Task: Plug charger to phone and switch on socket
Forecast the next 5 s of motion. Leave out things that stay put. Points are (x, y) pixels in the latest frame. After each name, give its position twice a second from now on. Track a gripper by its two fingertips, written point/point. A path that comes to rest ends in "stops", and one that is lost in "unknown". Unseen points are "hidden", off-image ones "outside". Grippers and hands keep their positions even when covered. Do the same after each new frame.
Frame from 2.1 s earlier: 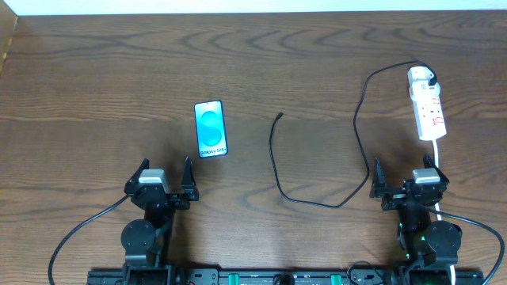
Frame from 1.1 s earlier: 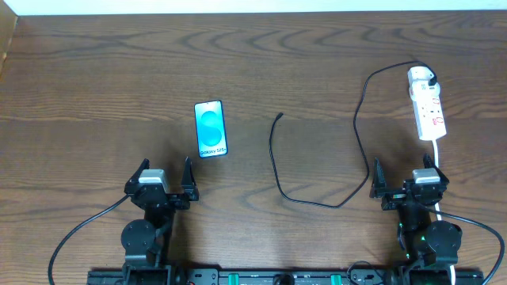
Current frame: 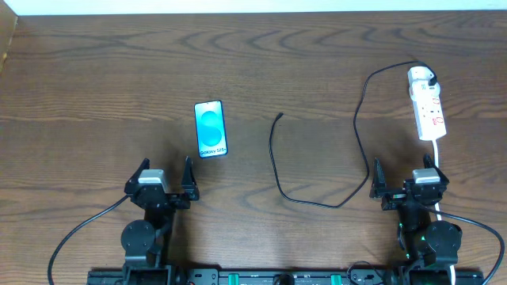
left gripper: (147, 158)/(189, 156) (143, 128)/(190, 127) (179, 82)/(199, 101) (217, 70)/(217, 100) (224, 75)/(224, 103) (222, 78)/(225, 104) (219, 81)/(225, 105) (208, 97)/(226, 110) (196, 114)/(227, 115) (189, 125)/(229, 121) (192, 128)/(234, 127)

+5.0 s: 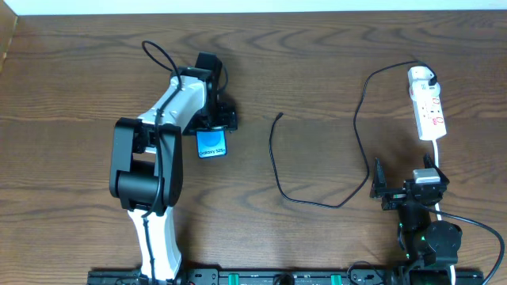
blue-screen Galaxy phone: (211, 129) (211, 129) (212, 128) (206, 136) (212, 135) (210, 116) (221, 101) (230, 93) (230, 93) (227, 95) (213, 106)
left gripper: (192, 128)/(234, 127) (192, 127)/(235, 123) (196, 127)/(231, 123) (190, 131)/(224, 128) (193, 133)/(227, 123) (191, 125)/(220, 99) (219, 116)/(226, 80) (230, 112)/(228, 73) (230, 112)/(228, 73) (227, 115)/(226, 75) (209, 123)/(213, 86)

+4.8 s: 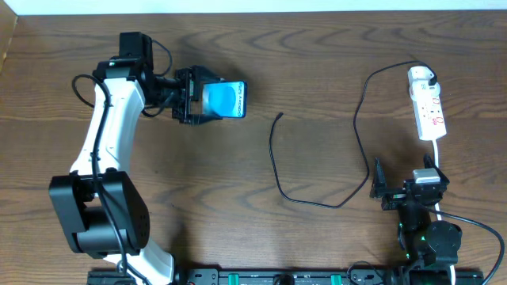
blue-screen Galaxy phone: (222, 99) (199, 116) (200, 117) (201, 118) (203, 119) (206, 118) (205, 124) (221, 99) (245, 60) (240, 57) (235, 55)
left gripper: (223, 118)/(223, 79) (189, 131)/(200, 97) (190, 131)/(201, 97) (191, 132)/(202, 98) (192, 133)/(204, 99) (196, 132)/(208, 98) (203, 130)/(213, 98) (210, 107)/(219, 81) (215, 77)/(224, 56) (218, 68)/(228, 49) (221, 60)/(232, 42)
right gripper: (376, 158)/(427, 154) (376, 158)/(427, 154) (341, 143)/(373, 138) (307, 129)/(319, 122) (272, 115)/(265, 106) (242, 119)/(235, 109) (219, 125)/(214, 117) (232, 101)/(228, 95) (258, 65)/(255, 58) (251, 64)/(248, 56) (244, 62)/(241, 54)

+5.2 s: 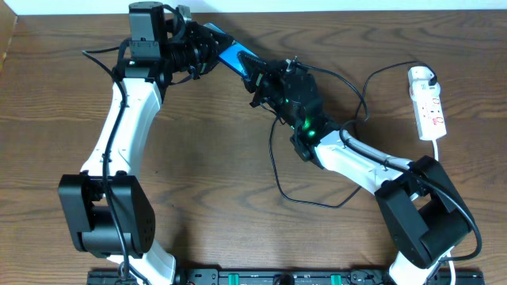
blue-screen Galaxy phone: (234, 54) (231, 53) (211, 70) (215, 71) (215, 71) (216, 66) (215, 50) (207, 38) stops
black charging cable: (357, 138) (357, 138) (357, 138) (357, 138) (357, 138) (356, 137) (352, 135) (340, 132) (333, 130) (329, 127) (328, 126)
left gripper: (222, 57)/(234, 40) (223, 54)/(233, 40) (208, 68)/(214, 60) (214, 67)/(219, 61) (215, 66)/(219, 61) (218, 61)/(222, 55) (222, 44)/(226, 39) (215, 31)/(218, 25) stops
right gripper: (242, 62)/(239, 54) (235, 67)/(232, 58) (278, 75)/(271, 60) (278, 115)/(273, 107) (273, 123)/(269, 118) (270, 118)/(266, 115) (261, 110)/(258, 106) (241, 116)/(239, 112) (230, 114)/(228, 111) (224, 107)/(222, 103) (223, 103)/(222, 100)

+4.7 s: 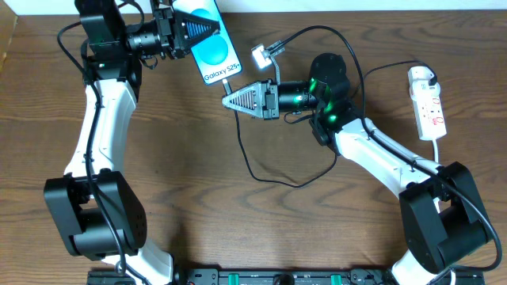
blue-screen Galaxy phone: (207, 39) (207, 36) (207, 38) (206, 37) (207, 37) (208, 38) (210, 38) (210, 41) (200, 43) (204, 61) (233, 105)
black charging cable: (328, 127) (328, 126) (328, 126) (328, 126) (328, 126) (328, 126) (329, 126) (329, 127) (326, 127) (329, 131) (335, 147)
left gripper: (217, 30)/(219, 25) (216, 28)/(219, 23) (217, 30)/(219, 24) (216, 30)/(218, 24) (217, 30)/(219, 24) (218, 30)/(221, 24) (221, 30)/(223, 25) (222, 32)/(224, 26) (211, 36)/(214, 31) (208, 56)/(212, 50) (237, 102)/(241, 98)
right gripper: (223, 103)/(222, 100) (223, 103)/(222, 100) (223, 103)/(222, 100) (223, 102)/(222, 99) (223, 101)/(222, 98) (223, 101)/(222, 97) (225, 99)/(223, 96) (226, 98)/(224, 95) (249, 98)/(246, 92) (292, 113)/(289, 108) (311, 110)/(308, 105)

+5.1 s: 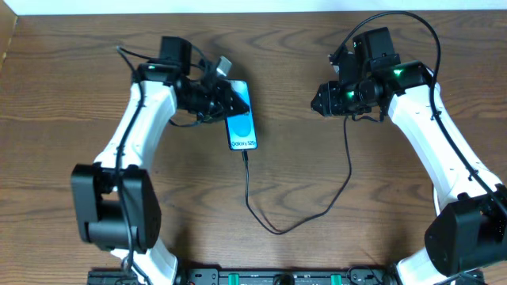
blue-screen Galaxy phone: (240, 115) (246, 127) (241, 131) (238, 129) stops
left gripper: (245, 112)/(249, 108) (249, 125)/(254, 123) (240, 127)/(251, 123) (235, 125)/(252, 121) (224, 123)/(242, 117) (193, 89)/(190, 66) (183, 82)/(174, 51) (178, 83)/(169, 49) stops
right gripper: (314, 108)/(311, 103) (307, 112)/(304, 107) (305, 113)/(302, 108) (305, 113)/(302, 108) (306, 114)/(303, 108) (307, 114)/(303, 108) (308, 115)/(304, 110) (309, 117)/(306, 111) (337, 105)/(334, 99) (428, 88)/(426, 83) (449, 94)/(447, 89)

